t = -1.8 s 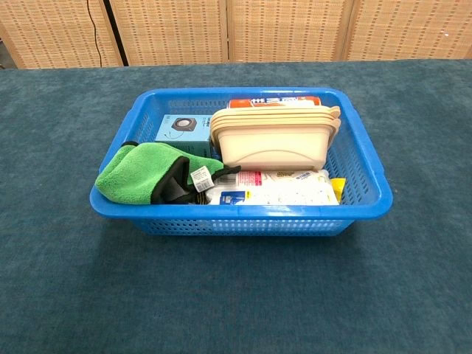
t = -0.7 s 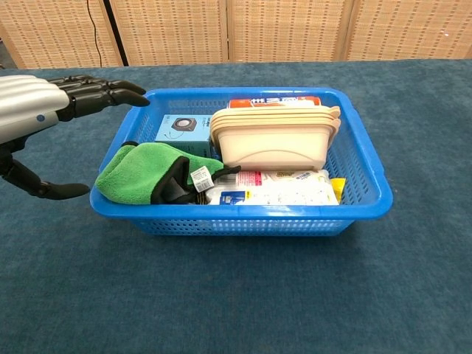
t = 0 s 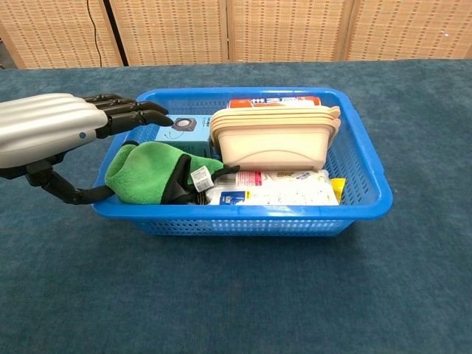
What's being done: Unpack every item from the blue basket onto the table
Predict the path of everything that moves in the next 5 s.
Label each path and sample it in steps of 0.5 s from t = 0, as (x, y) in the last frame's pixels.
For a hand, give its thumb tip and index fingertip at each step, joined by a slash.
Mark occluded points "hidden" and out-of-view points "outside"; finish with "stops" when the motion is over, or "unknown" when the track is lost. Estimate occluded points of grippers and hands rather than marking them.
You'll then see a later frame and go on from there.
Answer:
green and grey cloth: (160, 174) (158, 170) (120, 104) (63, 22) (77, 83) (94, 124) stops
stack of beige containers: (274, 138) (274, 138) (274, 138) (274, 138) (274, 138) (274, 138) (274, 138) (276, 138) (276, 112) (237, 43) (132, 37)
orange soda can: (274, 111) (274, 111) (274, 111) (274, 111) (274, 111) (274, 111) (274, 111) (274, 111) (271, 122) (272, 140) (274, 142)
white and yellow packet: (270, 195) (270, 195) (270, 195) (270, 195) (270, 195) (270, 195) (270, 195) (270, 194) (270, 185) (270, 177) (270, 177)
light blue speaker box: (184, 143) (184, 143) (184, 144) (184, 145) (184, 145) (184, 145) (184, 145) (184, 144) (186, 139) (192, 137) (193, 139)
blue plastic basket: (241, 161) (241, 161) (241, 161) (241, 161) (241, 161) (241, 161) (241, 161) (241, 160) (244, 154) (248, 148) (248, 148)
left robot hand: (114, 190)/(173, 123) (126, 167)/(160, 134) (133, 153)/(153, 140) outside outside (155, 109)/(195, 29) (215, 158)/(256, 65) (237, 164)/(268, 94) (243, 138)/(265, 76) (203, 63)/(220, 15) (103, 46)/(110, 2)

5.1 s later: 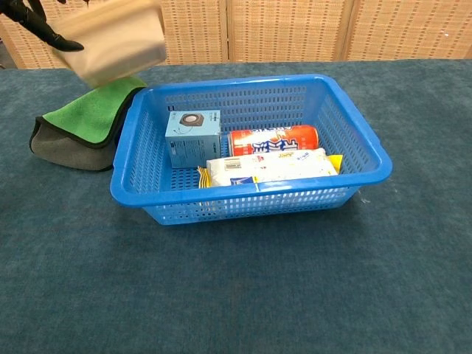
green and grey cloth: (91, 124) (86, 135) stops
stack of beige containers: (111, 41) (111, 74) (111, 77) stops
orange soda can: (274, 142) (274, 142) (274, 142) (274, 142) (274, 142) (274, 142) (273, 140) (268, 125) (299, 17) (392, 41) (382, 117)
right robot hand: outside outside outside (319, 130)/(262, 44) (288, 142)/(247, 80) (282, 150)/(249, 106) (284, 153)/(260, 122) (279, 142)/(258, 108) (308, 35)/(289, 0) (395, 59)/(383, 21) (391, 123)/(361, 82)

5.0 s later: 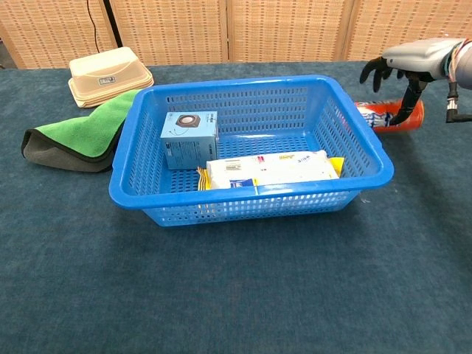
orange soda can: (382, 117) (381, 122) (381, 122) (381, 122) (381, 122) (381, 122) (381, 122) (381, 122) (382, 123) (390, 133) (396, 140)
white and yellow packet: (270, 178) (270, 178) (270, 178) (270, 178) (270, 178) (274, 175) (249, 146) (291, 39) (355, 33) (343, 89) (343, 89)
right robot hand: (391, 123)/(361, 82) (356, 118)/(308, 54) (296, 146)/(235, 82) (307, 170)/(246, 123) (318, 185)/(258, 151) (324, 185)/(263, 148) (284, 159)/(252, 109) (322, 60)/(296, 0) (377, 49)/(354, 2) (381, 75)/(357, 13) outside

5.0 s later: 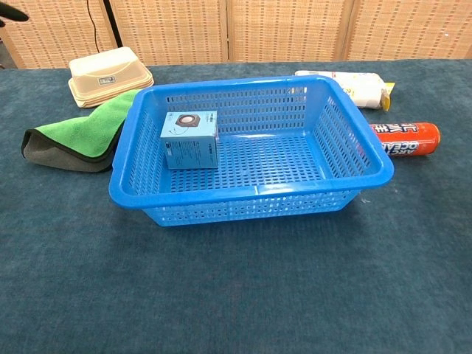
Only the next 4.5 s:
light blue speaker box: (190, 140) (190, 140) (190, 140) (190, 140) (190, 140) (190, 140) (192, 139) (176, 94) (100, 89) (34, 111)
left robot hand: (0, 118)/(27, 18) (73, 137)/(130, 38) (150, 159)/(200, 79) (173, 157)/(215, 84) (184, 166)/(221, 97) (193, 168)/(225, 105) (199, 159)/(222, 114) (184, 109)/(203, 67) (106, 104)/(126, 58) (38, 127)/(60, 80)

